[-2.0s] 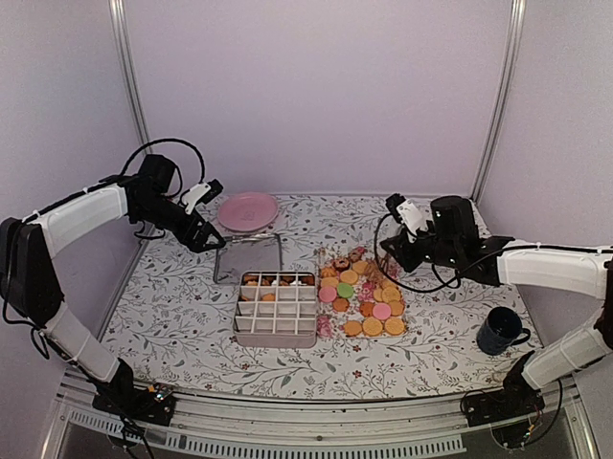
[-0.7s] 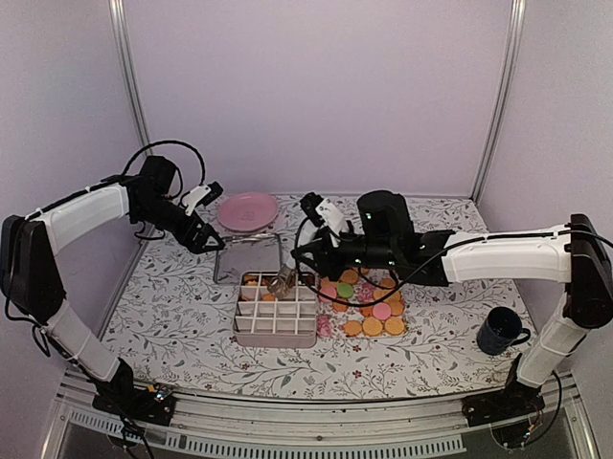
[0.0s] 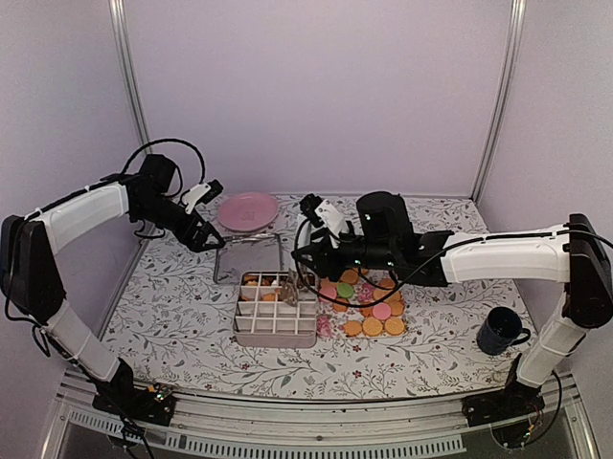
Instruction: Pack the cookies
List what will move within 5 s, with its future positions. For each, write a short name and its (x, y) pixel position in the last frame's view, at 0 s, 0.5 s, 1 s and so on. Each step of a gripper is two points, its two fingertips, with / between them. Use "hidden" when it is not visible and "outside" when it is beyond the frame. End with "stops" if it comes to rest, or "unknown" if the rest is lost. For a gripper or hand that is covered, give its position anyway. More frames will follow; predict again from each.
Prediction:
white-handled metal tongs: (296, 268) (304, 252) (348, 251) (367, 257) (353, 262) (343, 263) (346, 258) (350, 256) (350, 260) stops
robot's right gripper: (293, 255)/(303, 243) (298, 246)/(308, 235) (343, 240)/(353, 230) (366, 245)/(377, 237) (344, 246)/(354, 239) (336, 251)/(348, 243) (338, 243)/(351, 236) (342, 243)/(355, 236) (347, 251)/(359, 245) (348, 255)/(362, 246) (350, 256)/(361, 249)

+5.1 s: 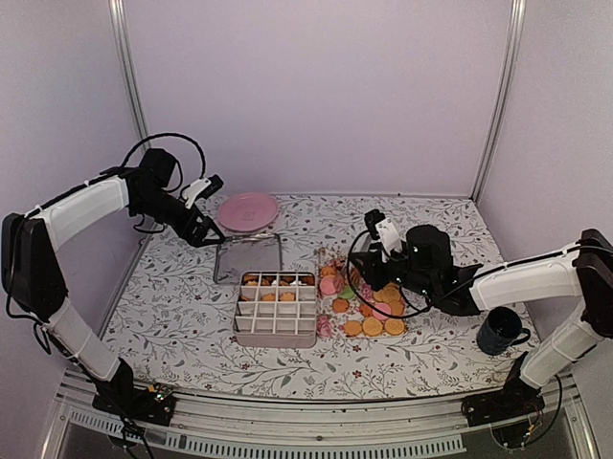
white-handled metal tongs: (351, 263) (356, 265) (360, 267) (363, 259) (364, 249) (369, 258) (370, 261) (369, 259) (359, 245) (322, 248) (347, 229)
round green cookie: (347, 291) (351, 291) (355, 292) (359, 290) (363, 290) (365, 288) (365, 287) (366, 285) (356, 272) (323, 276) (350, 268)
robot's right gripper: (350, 256)/(361, 249) (350, 263)/(364, 254) (353, 261)/(364, 254) (347, 236)/(358, 229) (354, 240)/(367, 232) (362, 252)/(376, 243) (362, 254)/(376, 244) (362, 250)/(371, 244) (356, 234)/(365, 227) (316, 237)/(324, 230) (341, 216)/(352, 210)

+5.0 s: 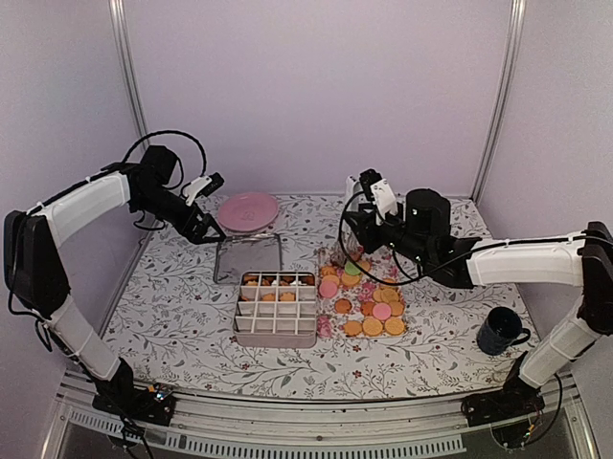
white-handled metal tongs: (350, 227) (352, 230) (353, 233) (356, 235) (353, 235) (336, 234) (313, 249) (306, 262) (307, 261) (314, 260) (319, 262)
round green cookie: (352, 268) (353, 268) (354, 268) (355, 268) (353, 266) (336, 262) (320, 277) (309, 291) stops
robot's right gripper: (342, 216)/(354, 209) (345, 225)/(358, 218) (349, 226)/(362, 219) (351, 227)/(363, 222) (353, 225)/(362, 221) (331, 228)/(340, 221) (309, 240)/(318, 231) (299, 252)/(311, 240) (299, 246)/(311, 233) (308, 228)/(318, 219) (320, 225)/(328, 219)

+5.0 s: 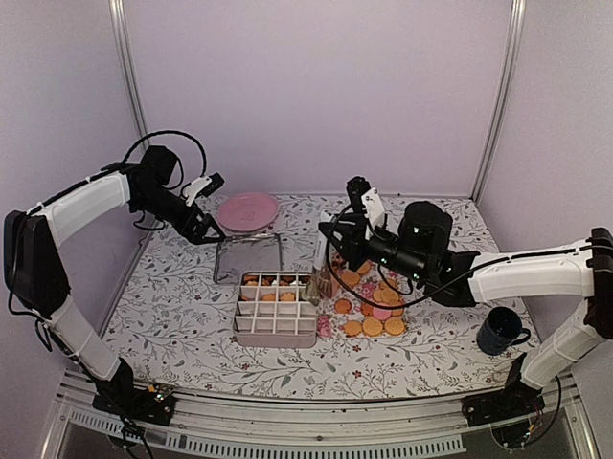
white-handled metal tongs: (320, 262) (327, 255) (326, 252) (320, 252) (313, 249) (311, 247) (311, 248) (336, 244) (348, 268) (341, 270) (340, 275)
robot's right gripper: (321, 225)/(328, 219) (329, 212)/(337, 207) (327, 212)/(334, 208) (322, 214)/(329, 210) (317, 210)/(323, 206) (313, 206)/(319, 202) (312, 211)/(318, 206) (346, 205)/(354, 200) (353, 230)/(361, 225) (341, 230)/(350, 225) (345, 236)/(354, 230)

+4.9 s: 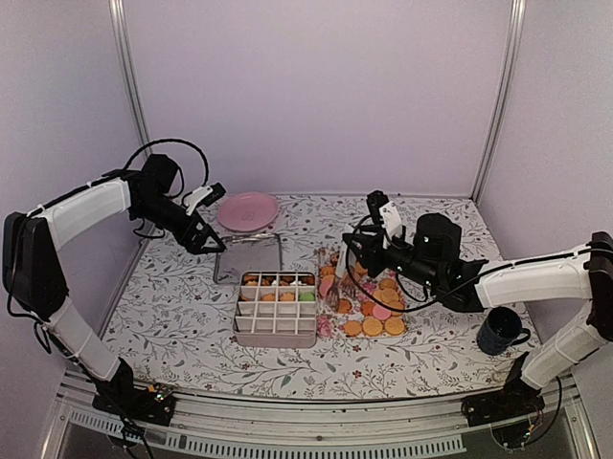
white-handled metal tongs: (339, 274) (343, 277) (340, 274) (309, 243) (277, 258) (245, 272) (283, 260) (330, 246) (361, 260) (381, 271) (380, 274)
small orange cookie: (343, 306) (345, 304) (343, 302) (306, 277) (277, 292) (248, 307) stops
robot's right gripper: (344, 236)/(354, 229) (342, 242)/(349, 236) (336, 241)/(342, 235) (301, 202)/(308, 196) (239, 233)/(244, 227) (236, 237)/(242, 230) (239, 232)/(245, 225) (325, 200)/(332, 194) (365, 219)/(373, 214) (383, 231)/(391, 225) (383, 236)/(390, 231)

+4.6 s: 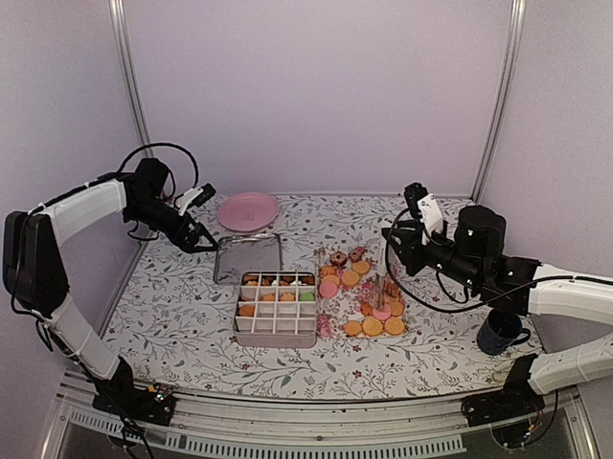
white-handled metal tongs: (383, 272) (380, 275) (376, 278) (376, 273) (373, 251) (371, 268) (373, 274) (377, 277) (379, 278) (377, 267) (343, 254)
round pink cookie: (381, 311) (380, 312) (379, 313) (379, 313) (377, 314) (377, 314) (378, 314) (378, 315) (379, 314) (376, 304) (342, 294)
robot's left gripper: (202, 235)/(217, 248) (202, 232)/(217, 245) (202, 232)/(217, 245) (202, 232)/(217, 245) (202, 232)/(217, 245) (225, 241)/(237, 256) (225, 243)/(237, 258) (224, 243)/(236, 258) (223, 243)/(236, 259) (222, 243)/(235, 259) (216, 240)/(229, 255)
robot's right gripper: (384, 230)/(392, 225) (381, 237)/(388, 232) (379, 243)/(385, 238) (379, 240)/(385, 236) (378, 211)/(384, 206) (372, 229)/(378, 225) (376, 228)/(382, 225) (385, 238)/(392, 233) (383, 246)/(390, 241) (387, 245)/(393, 241) (360, 209)/(366, 205)

